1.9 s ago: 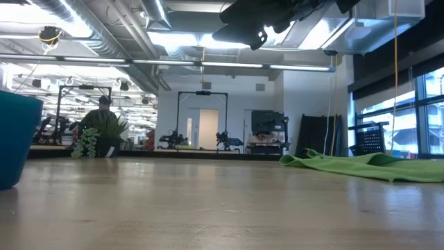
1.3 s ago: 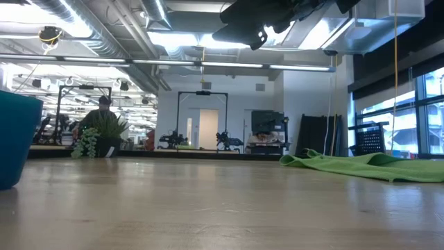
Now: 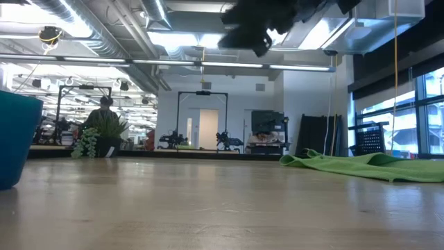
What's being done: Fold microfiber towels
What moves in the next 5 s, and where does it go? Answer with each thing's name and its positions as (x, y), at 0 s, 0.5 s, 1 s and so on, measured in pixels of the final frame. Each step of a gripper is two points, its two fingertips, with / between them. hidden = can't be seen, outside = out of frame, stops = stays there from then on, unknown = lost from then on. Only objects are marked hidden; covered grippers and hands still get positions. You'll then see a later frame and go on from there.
green microfiber towel: (375, 167) (375, 167) (375, 167) (373, 167) (370, 168) (365, 169) (359, 169) stops
robot's left gripper: outside outside outside outside (120, 0)/outside (114, 5)/outside (121, 16)/(103, 7) (187, 58)/(172, 57) (263, 145)/(260, 153) (280, 153)/(279, 159) (278, 165)/(276, 171)
robot's right gripper: (223, 20)/(217, 44) (287, 20)/(283, 46) (339, 88)/(345, 98) (368, 157)/(385, 151) (364, 182)/(378, 181) (277, 170)/(294, 182) (271, 95)/(281, 114) (299, 27)/(303, 53) (304, 14)/(307, 43) stops

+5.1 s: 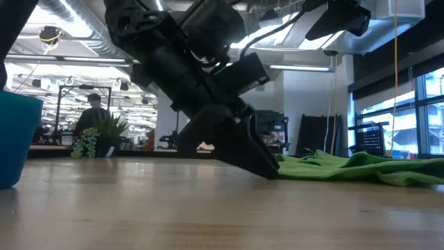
green microfiber towel: (359, 169) (356, 168) (335, 160) (307, 144) (304, 143) (292, 137) (271, 130) (241, 125) (236, 112) (230, 100) (229, 89)
robot's left gripper: (277, 170)/(276, 176) (273, 176)/(272, 179) (256, 143)/(256, 143) (251, 86)/(251, 86) (247, 85)/(247, 85) (240, 61)/(240, 61) (220, 42)/(220, 42) (211, 35)/(211, 35) (198, 28)/(198, 28) (170, 30)/(170, 30) (183, 32)/(183, 32)
robot's right gripper: (305, 12)/(308, 40) (305, 12)/(308, 40) (324, 9)/(318, 38) (301, 76)/(302, 88) (273, 117)/(288, 114) (278, 131)/(289, 127) (282, 132)/(291, 132) (278, 130)/(283, 131) (284, 113)/(284, 113) (291, 48)/(291, 48) (277, 30)/(277, 30)

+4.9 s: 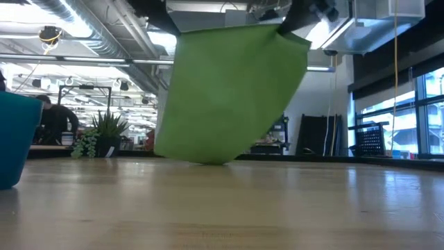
green microfiber towel: (225, 90) (243, 87) (235, 96) (228, 105) (250, 129) (260, 140) (259, 140) (257, 140) (246, 142) (235, 142) (228, 142)
robot's left gripper: (179, 35)/(179, 35) (185, 31)/(185, 31) (174, 49)/(174, 49) (141, 45)/(141, 45) (74, 73)/(74, 73) (84, 65)/(84, 65) (124, 80)/(122, 80) (157, 96)/(148, 94) (184, 121)/(176, 121) (177, 131)/(171, 131) (178, 132)/(176, 132)
robot's right gripper: (279, 35)/(279, 35) (276, 26)/(276, 26) (274, 42)/(274, 42) (281, 65)/(281, 65) (298, 90)/(298, 90) (291, 96)/(291, 96) (290, 97)/(290, 97) (287, 97)/(287, 97) (275, 102)/(275, 102) (268, 105)/(269, 105) (264, 107)/(265, 107)

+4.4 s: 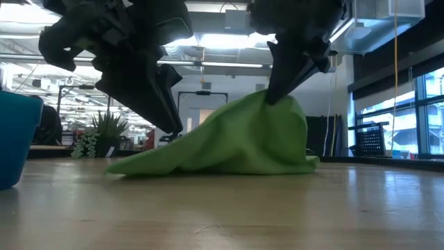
green microfiber towel: (236, 142) (230, 142) (223, 143) (220, 144) (220, 144) (220, 144) (228, 133) (206, 140) (200, 142) stops
robot's left gripper: (177, 131)/(171, 131) (179, 132)/(175, 132) (178, 133)/(176, 132) (167, 140)/(167, 140) (150, 155)/(149, 155) (152, 142)/(152, 142) (147, 102)/(147, 102) (132, 98)/(132, 98) stops
robot's right gripper: (270, 104)/(270, 104) (265, 107)/(265, 107) (257, 107)/(257, 107) (245, 103)/(245, 103) (245, 103)/(245, 103) (250, 108)/(250, 108) (286, 110)/(286, 111) (305, 101)/(305, 107) (328, 152)/(314, 154) (334, 166)/(320, 164) (331, 181)/(320, 176)

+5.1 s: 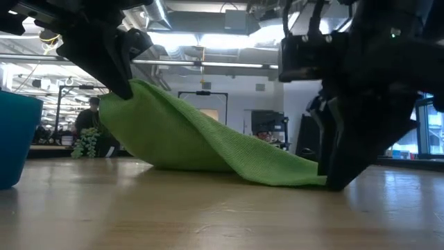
green microfiber towel: (200, 142) (196, 142) (203, 129) (211, 133) (216, 144) (217, 152) (218, 156) (218, 164) (217, 164) (215, 164) (210, 163)
robot's left gripper: (129, 98)/(129, 98) (128, 99)/(128, 99) (107, 85)/(107, 85) (138, 92)/(138, 92) (166, 112)/(166, 112) (170, 128)/(170, 128) (179, 130)/(179, 130) (178, 129)/(179, 132) (165, 151)/(164, 152) (151, 165)/(149, 167) (146, 168)/(142, 170)
robot's right gripper: (333, 188)/(323, 182) (326, 190)/(325, 190) (310, 106)/(310, 106) (289, 106)/(289, 106) (288, 125)/(288, 125) (278, 134)/(278, 134) (278, 138)/(280, 134) (275, 140)/(282, 132) (276, 147)/(282, 142) (279, 171)/(287, 166) (277, 168)/(286, 160)

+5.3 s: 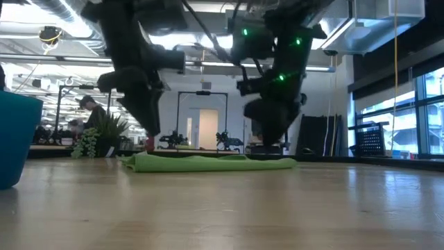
green microfiber towel: (207, 163) (207, 163) (200, 163) (193, 164) (190, 165) (189, 165) (184, 164) stops
robot's left gripper: (157, 135)/(155, 137) (140, 150)/(139, 153) (123, 167)/(120, 170) (142, 163)/(139, 164) (150, 134)/(148, 135) (128, 163)/(125, 165) (121, 168)/(116, 170) (125, 118)/(120, 117) (95, 87)/(87, 84) (88, 74)/(78, 71) (94, 72)/(85, 70)
robot's right gripper: (268, 150)/(277, 143) (247, 157)/(257, 153) (257, 167)/(266, 161) (253, 163)/(262, 157) (235, 138)/(245, 137) (227, 160)/(236, 158) (233, 167)/(242, 163) (231, 135)/(234, 130) (235, 135)/(234, 129) (229, 148)/(231, 139) (235, 174)/(236, 161)

